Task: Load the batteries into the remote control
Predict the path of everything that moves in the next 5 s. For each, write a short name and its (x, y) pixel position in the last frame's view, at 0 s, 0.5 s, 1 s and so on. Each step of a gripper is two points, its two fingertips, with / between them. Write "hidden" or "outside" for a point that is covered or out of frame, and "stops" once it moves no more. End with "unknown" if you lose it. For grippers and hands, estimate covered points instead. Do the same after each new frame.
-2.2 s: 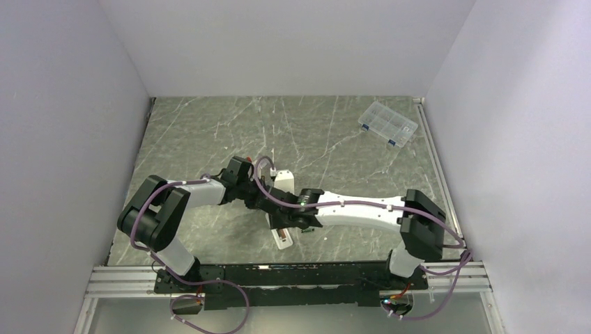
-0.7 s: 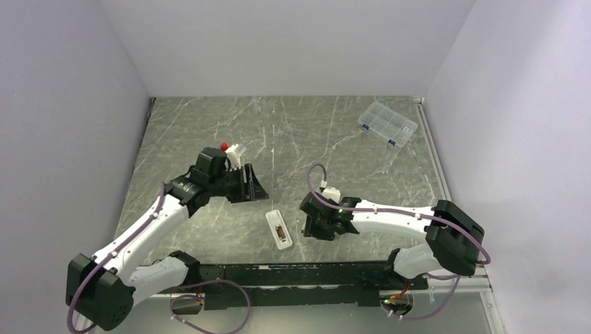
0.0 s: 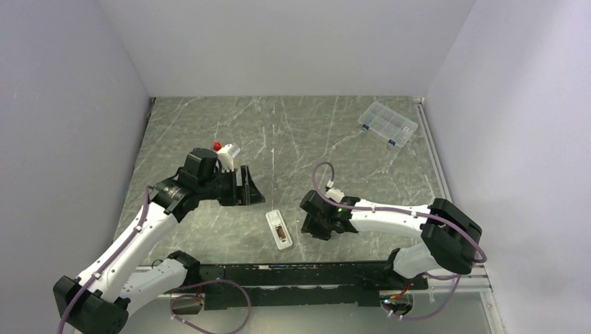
dark green battery: (307, 231) (307, 231) (306, 230) (302, 230) (299, 229) (298, 229) (298, 229) (298, 229) (298, 228) (297, 226) (294, 222)
robot's right gripper: (303, 229)/(313, 234) (307, 225)/(317, 230) (305, 222)/(314, 227) (302, 220)/(310, 224) (295, 218)/(303, 221) (296, 215)/(305, 217) (297, 220)/(304, 222) (299, 224)/(304, 226) (301, 225)/(303, 226) (301, 224)/(302, 225) (296, 214)/(298, 214)

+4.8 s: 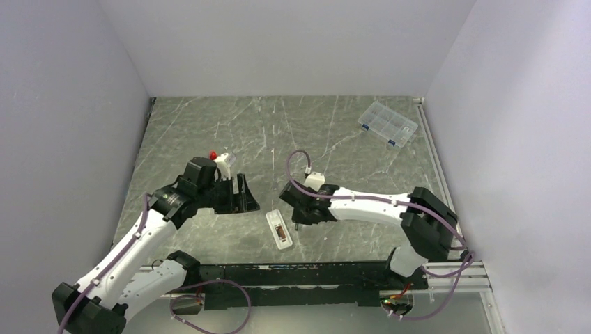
dark green battery: (296, 225) (290, 216) (282, 217) (280, 224) (281, 228) (282, 230) (282, 231) hidden (282, 231) stops
robot's left gripper: (241, 208)/(259, 206) (246, 212)/(262, 208) (247, 214)/(263, 209) (249, 216)/(265, 211) (249, 216)/(265, 211) (248, 215)/(265, 211) (248, 215)/(265, 211) (249, 215)/(265, 210) (249, 215)/(265, 210) (258, 216)/(269, 213) (261, 212)/(271, 210)
robot's right gripper: (298, 218)/(299, 218) (289, 208)/(290, 208) (279, 210)/(280, 210) (277, 218)/(278, 217) (277, 220)/(279, 220) (279, 223)/(280, 222) (279, 225)/(280, 224) (278, 228)/(283, 226) (275, 224)/(282, 221) (276, 220)/(278, 218) (278, 220)/(280, 220)

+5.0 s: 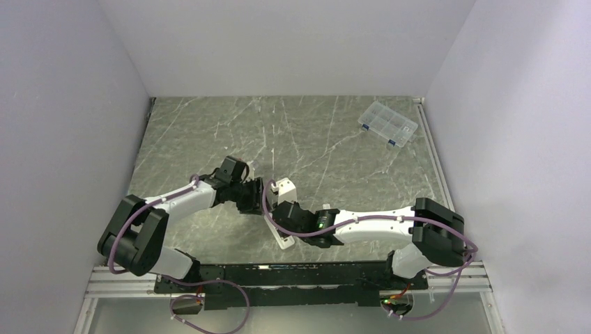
robot's right gripper: (278, 220)/(280, 220) (284, 222)/(286, 221) (291, 224)/(293, 223) (290, 225)/(292, 224) (281, 223)/(283, 222) stops

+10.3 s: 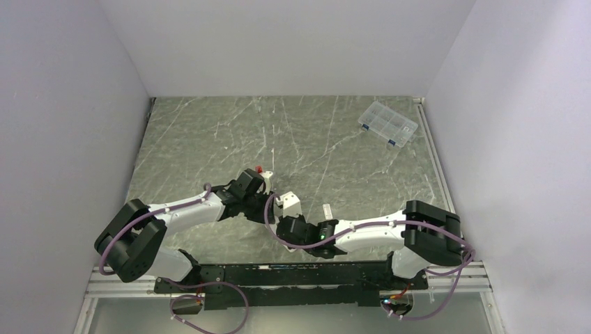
robot's left gripper: (267, 220)/(274, 221) (267, 220)/(274, 221) (266, 219)/(275, 221) (263, 214)/(278, 218) (261, 200)/(284, 205) (251, 192)/(276, 196) (231, 190)/(259, 192) (221, 192)/(248, 195) (219, 197)/(247, 200) stops
robot's right gripper: (286, 233)/(287, 232) (291, 233)/(292, 233) (295, 225)/(300, 223) (306, 214)/(315, 211) (315, 211)/(331, 208) (315, 211)/(337, 208) (319, 212)/(337, 210) (321, 215)/(335, 214) (324, 214)/(334, 213) stops

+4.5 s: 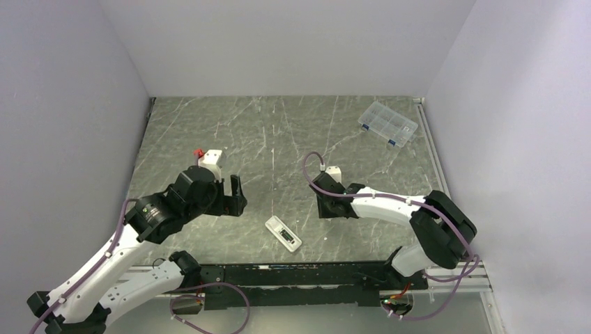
white battery cover: hidden hidden hidden (328, 213) hidden hidden hidden hidden (301, 213) (292, 228) (291, 237)
robot's left gripper: (217, 198)/(245, 201) (217, 199)/(245, 201) (222, 199)/(249, 201) (231, 199)/(257, 203) (232, 199)/(258, 203) (231, 200)/(258, 204) (233, 200)/(259, 205) (242, 204)/(266, 212) (262, 206)/(280, 215) (277, 214)/(285, 228) (286, 215)/(281, 237)
robot's right gripper: (323, 212)/(332, 211) (324, 212)/(329, 211) (326, 214)/(329, 214) (325, 215)/(332, 215) (328, 220)/(333, 219) (329, 221)/(332, 221) (329, 221)/(330, 221) (321, 217)/(321, 216) (308, 222)/(308, 222) (299, 235)/(300, 235) (300, 246)/(300, 246)

